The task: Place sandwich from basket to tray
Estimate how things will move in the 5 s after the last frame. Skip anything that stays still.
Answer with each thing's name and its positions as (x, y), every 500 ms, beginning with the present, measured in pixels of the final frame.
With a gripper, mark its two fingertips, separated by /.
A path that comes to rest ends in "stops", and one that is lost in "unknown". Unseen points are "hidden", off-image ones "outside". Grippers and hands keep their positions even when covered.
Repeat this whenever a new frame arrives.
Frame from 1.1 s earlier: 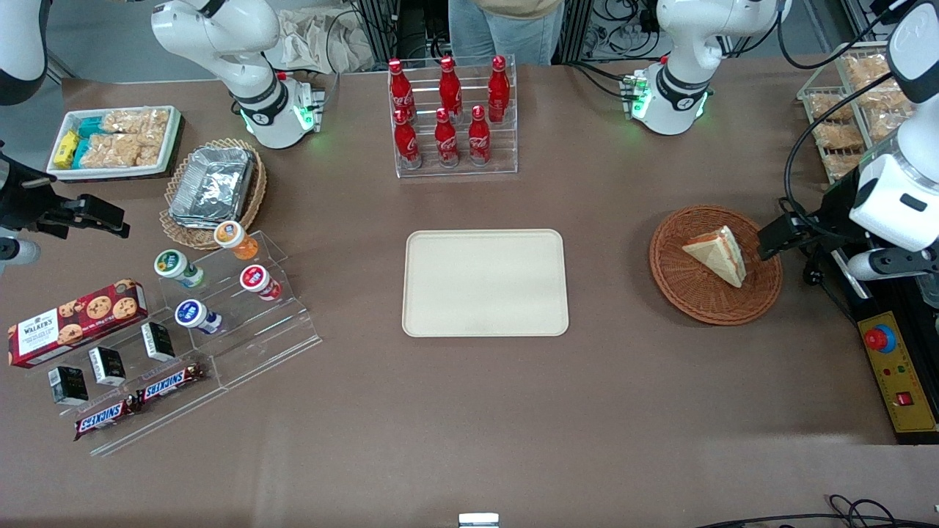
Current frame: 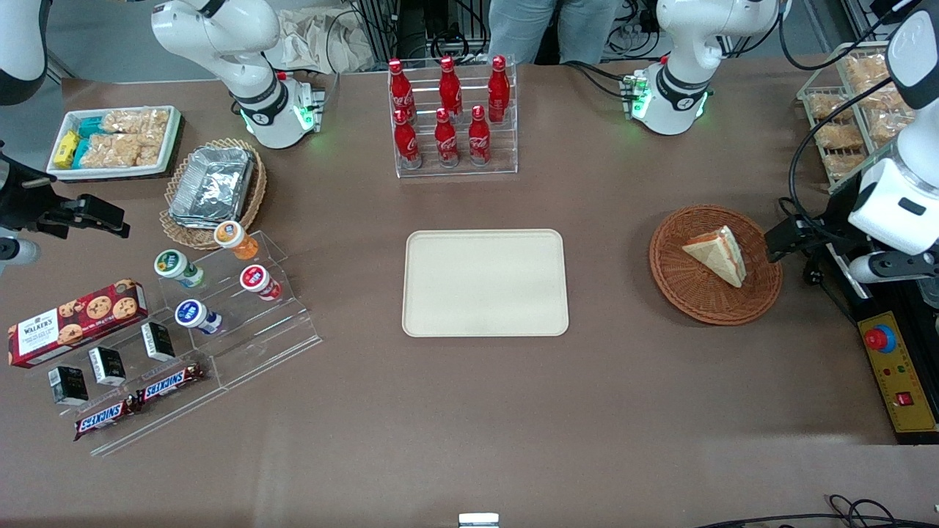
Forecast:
triangular sandwich: (719, 255) (719, 255) (719, 255) (719, 255) (719, 255) (719, 256) (721, 259) (717, 266) (676, 269) (635, 271) (589, 286)
gripper: (771, 258)/(830, 251) (789, 255)/(844, 234) (770, 226)/(813, 197) (759, 223)/(792, 195) (730, 251)/(757, 224) (710, 258)/(735, 231) (704, 262)/(723, 242) (730, 264)/(741, 253) (720, 246)/(732, 240) (632, 246)/(645, 244) (560, 267)/(572, 268)

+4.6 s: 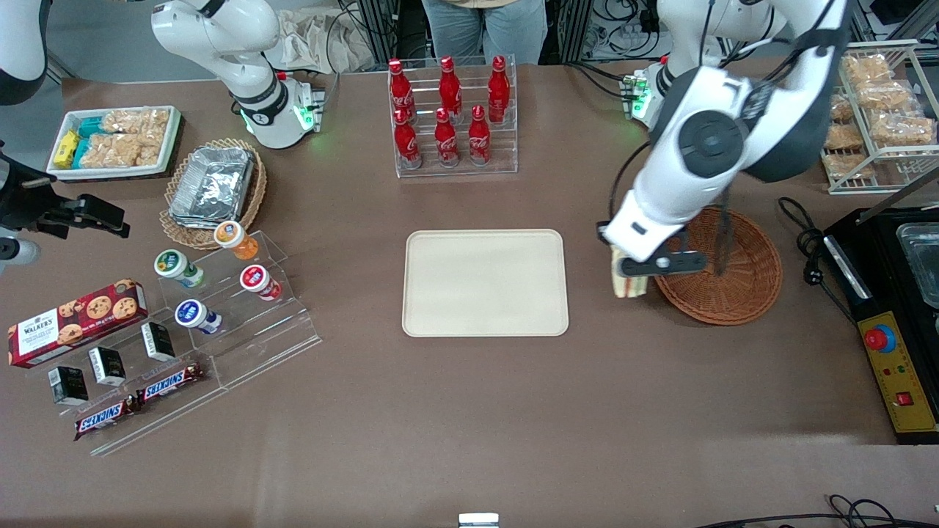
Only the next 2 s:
triangular sandwich: (629, 271) (583, 289) (543, 304) (541, 304) hidden
gripper: (618, 246)/(631, 244) (554, 270)/(566, 271) (538, 281)/(548, 281) (529, 282)/(556, 283) (524, 282)/(565, 282)

